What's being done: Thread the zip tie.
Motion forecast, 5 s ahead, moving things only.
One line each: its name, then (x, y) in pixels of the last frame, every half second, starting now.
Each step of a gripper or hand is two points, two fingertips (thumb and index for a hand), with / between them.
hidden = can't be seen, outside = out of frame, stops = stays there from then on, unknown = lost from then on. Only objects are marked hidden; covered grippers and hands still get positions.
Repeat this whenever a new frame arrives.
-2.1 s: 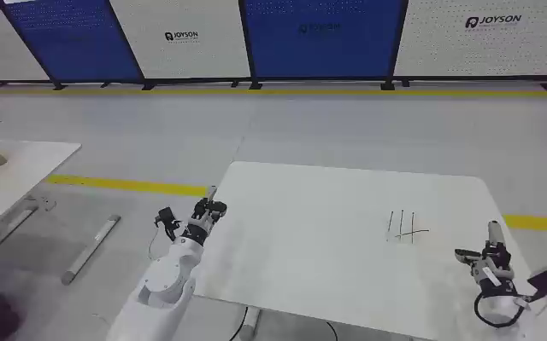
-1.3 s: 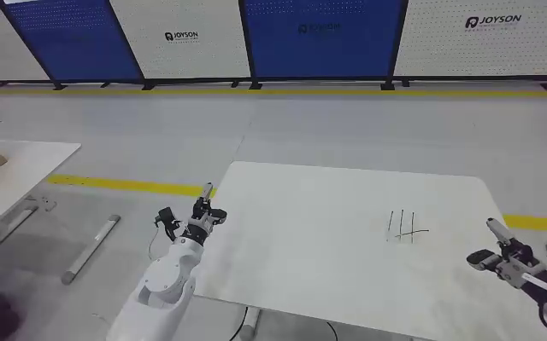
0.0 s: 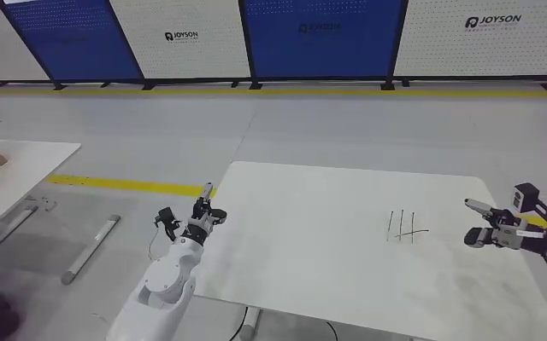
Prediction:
robot's right gripper: (467, 200)/(465, 237) (441, 221)/(451, 243) (434, 221)/(444, 244) (422, 213)/(437, 236) (420, 214)/(436, 238) (411, 212)/(428, 232) (411, 214)/(428, 235) (420, 219)/(433, 239) (419, 221)/(428, 235) (421, 225)/(424, 229) (423, 227)/(424, 227)

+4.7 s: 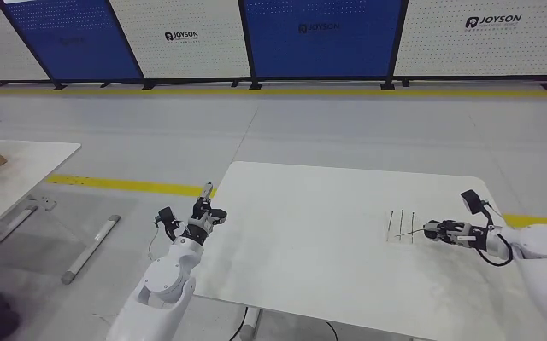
black zip tie: (413, 232) (415, 231) (422, 240) (392, 227) (385, 228) (358, 200) (355, 200) (350, 201) (344, 202) (338, 203) (330, 204)
robot's left gripper: (220, 210)/(209, 181) (220, 210)/(209, 181) (220, 210)/(209, 181) (220, 210)/(209, 181) (220, 210)/(209, 181) (220, 210)/(209, 181) (233, 212)/(226, 184) (259, 220)/(260, 194) (291, 238)/(302, 219) (295, 238)/(303, 217) (310, 235)/(314, 214)
robot's right gripper: (423, 227)/(423, 227) (427, 226)/(427, 226) (435, 235)/(435, 235) (408, 222)/(407, 222) (401, 222)/(401, 222) (372, 196)/(372, 197) (366, 197)/(366, 197) (366, 197)/(366, 197) (366, 197)/(366, 197) (359, 196)/(359, 196) (341, 202)/(341, 202)

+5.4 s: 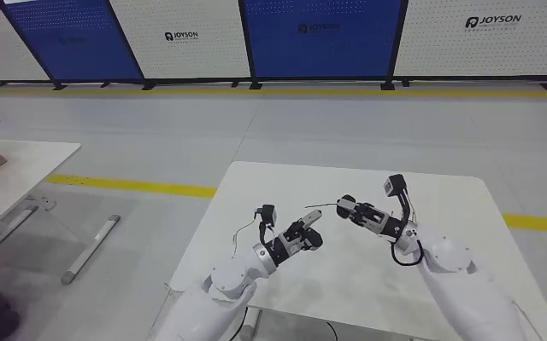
robot's left gripper: (319, 234)/(320, 210) (325, 223)/(324, 196) (320, 212)/(316, 184) (317, 208)/(312, 182) (322, 197)/(322, 196) (322, 201)/(321, 191) (324, 198)/(324, 198) (323, 203)/(322, 189) (323, 195)/(323, 195) (323, 205)/(322, 190) (324, 197)/(324, 196)

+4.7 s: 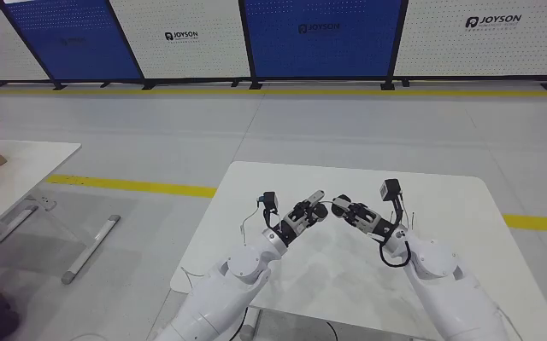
black zip tie: (319, 202) (318, 202) (317, 202) (312, 203) (306, 204) (304, 204) (298, 201) (289, 198) (288, 201) (287, 204) (304, 214)
robot's left gripper: (323, 205)/(322, 190) (323, 197)/(323, 196) (322, 197)/(322, 197) (320, 198)/(320, 197) (311, 197)/(311, 197) (311, 207)/(311, 207) (304, 194)/(304, 194) (293, 191)/(293, 191) (296, 191)/(296, 191) (293, 199)/(293, 198) (312, 208)/(312, 208)
robot's right gripper: (332, 200)/(332, 200) (332, 200)/(332, 200) (334, 195)/(332, 204) (356, 191)/(346, 213) (355, 202)/(350, 223) (369, 213)/(363, 232) stops

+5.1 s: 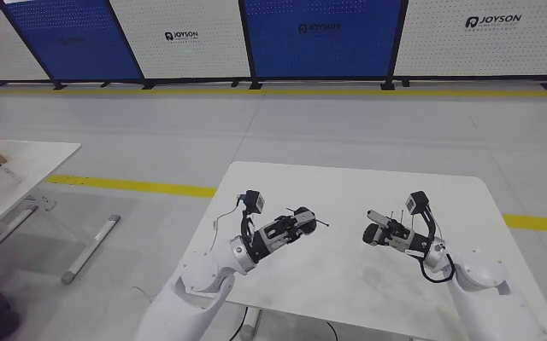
black zip tie: (308, 217) (305, 218) (307, 215) (304, 222) (300, 229) (300, 233) (308, 233) stops
robot's left gripper: (315, 213)/(315, 212) (312, 214)/(312, 214) (312, 211)/(312, 211) (314, 216)/(314, 215) (305, 227)/(305, 227) (309, 228)/(309, 228) (314, 229)/(314, 229) stops
robot's right gripper: (369, 213)/(363, 232) (369, 213)/(363, 232) (369, 213)/(363, 232) (369, 213)/(363, 232) (369, 213)/(363, 232) (369, 213)/(363, 232) (365, 216)/(361, 233) (380, 248)/(390, 247) (368, 265)/(361, 254) (404, 239)/(421, 243) (399, 222)/(426, 235)

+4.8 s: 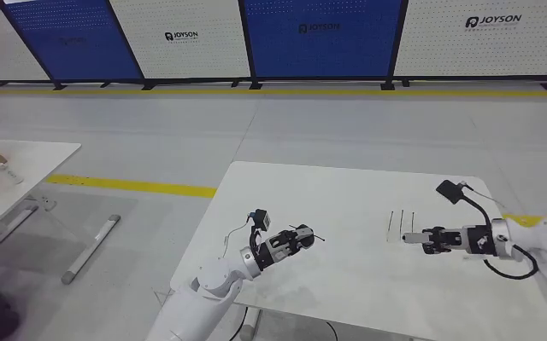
robot's right gripper: (404, 239)/(421, 243) (397, 201)/(434, 222) (381, 199)/(420, 218) (381, 201)/(420, 218) (379, 209)/(419, 216) (379, 209)/(419, 216) (380, 211)/(419, 216) (396, 227)/(439, 223) (386, 214)/(426, 214) (378, 213)/(413, 214) (379, 219)/(411, 218)

